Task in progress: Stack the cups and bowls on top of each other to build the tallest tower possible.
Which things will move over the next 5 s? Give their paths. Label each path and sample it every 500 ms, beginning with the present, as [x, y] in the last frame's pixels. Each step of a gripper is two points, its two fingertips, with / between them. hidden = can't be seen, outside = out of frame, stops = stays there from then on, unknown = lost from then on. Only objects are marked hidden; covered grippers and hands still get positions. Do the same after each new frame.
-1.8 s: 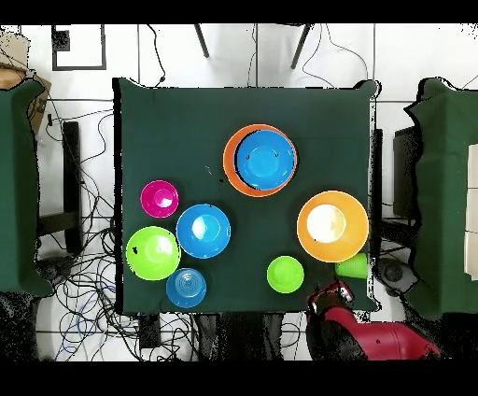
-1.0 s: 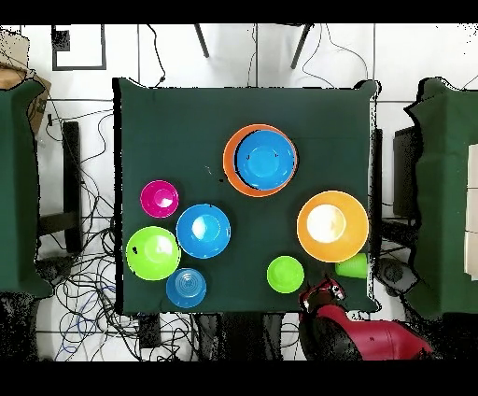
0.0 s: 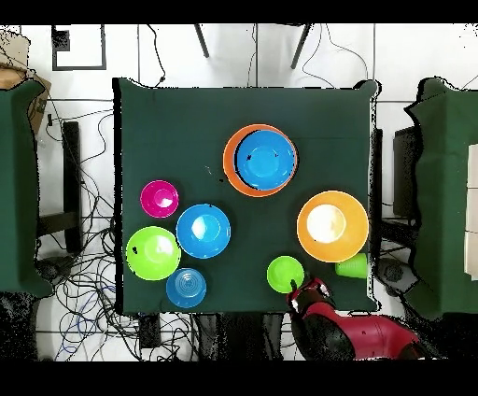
small green bowl: [285, 274] [283, 275] [279, 278] [276, 279] [270, 283] stops
robot gripper: [292, 282]/[311, 272] [285, 280]/[303, 271] [279, 279]/[298, 270] [276, 279]/[294, 269] [276, 283]/[294, 273] [280, 286]/[297, 275] [284, 289]/[300, 278] [286, 292]/[302, 280] [285, 294]/[301, 283] [283, 296]/[300, 285] [282, 297]/[297, 285]

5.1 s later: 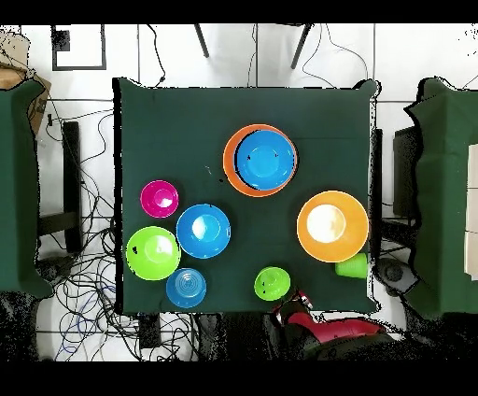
robot gripper: [282, 297]/[297, 285] [285, 294]/[302, 283] [289, 282]/[307, 271] [290, 279]/[308, 268] [287, 280]/[304, 269] [287, 281]/[304, 270] [287, 280]/[304, 269] [289, 277]/[307, 266] [291, 274]/[308, 264] [288, 274]/[307, 264] [283, 273]/[301, 263]

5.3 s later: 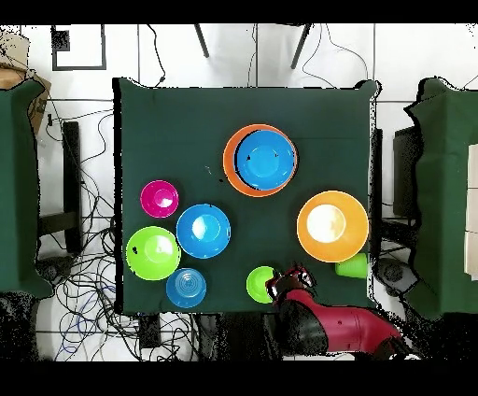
robot gripper: [277, 272]/[296, 263] [270, 273]/[289, 264] [268, 273]/[287, 264] [263, 273]/[281, 264] [263, 273]/[282, 264] [268, 273]/[287, 263] [272, 271]/[290, 262] [275, 270]/[293, 259] [277, 267]/[295, 257] [279, 264]/[297, 254] [279, 262]/[297, 251]

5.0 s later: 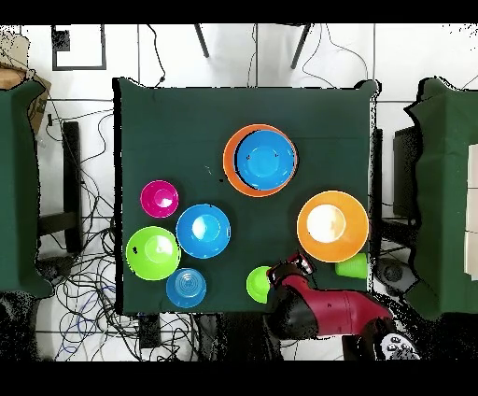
robot gripper: [279, 262]/[297, 251] [278, 259]/[296, 249] [277, 257]/[295, 247] [279, 253]/[297, 243] [278, 247]/[296, 237] [279, 243]/[297, 232] [278, 243]/[296, 232] [276, 247]/[293, 237] [271, 255]/[288, 244] [265, 264]/[282, 253] [260, 270]/[276, 259]

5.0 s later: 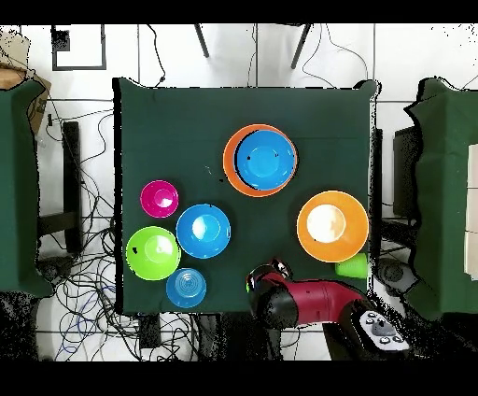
robot gripper: [260, 270]/[276, 259] [251, 279]/[267, 268] [249, 283]/[266, 272] [250, 285]/[267, 273] [251, 282]/[268, 271] [253, 274]/[270, 263] [253, 275]/[270, 263] [252, 277]/[268, 266] [251, 279]/[267, 268] [250, 276]/[266, 264] [252, 272]/[267, 260]

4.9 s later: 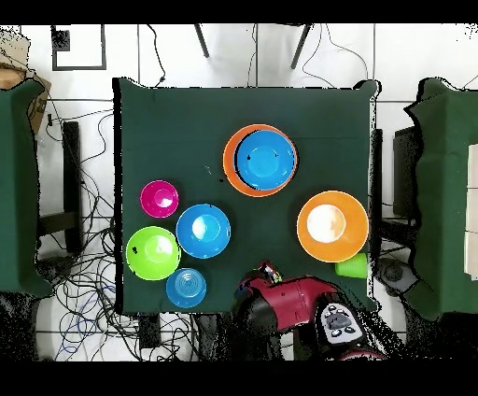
robot gripper: [250, 273]/[266, 261] [257, 269]/[273, 257] [260, 266]/[276, 254] [259, 266]/[275, 254] [258, 264]/[273, 252] [252, 265]/[267, 253] [251, 265]/[266, 252] [258, 265]/[274, 253] [261, 264]/[277, 252] [257, 268]/[272, 256] [251, 272]/[266, 260]

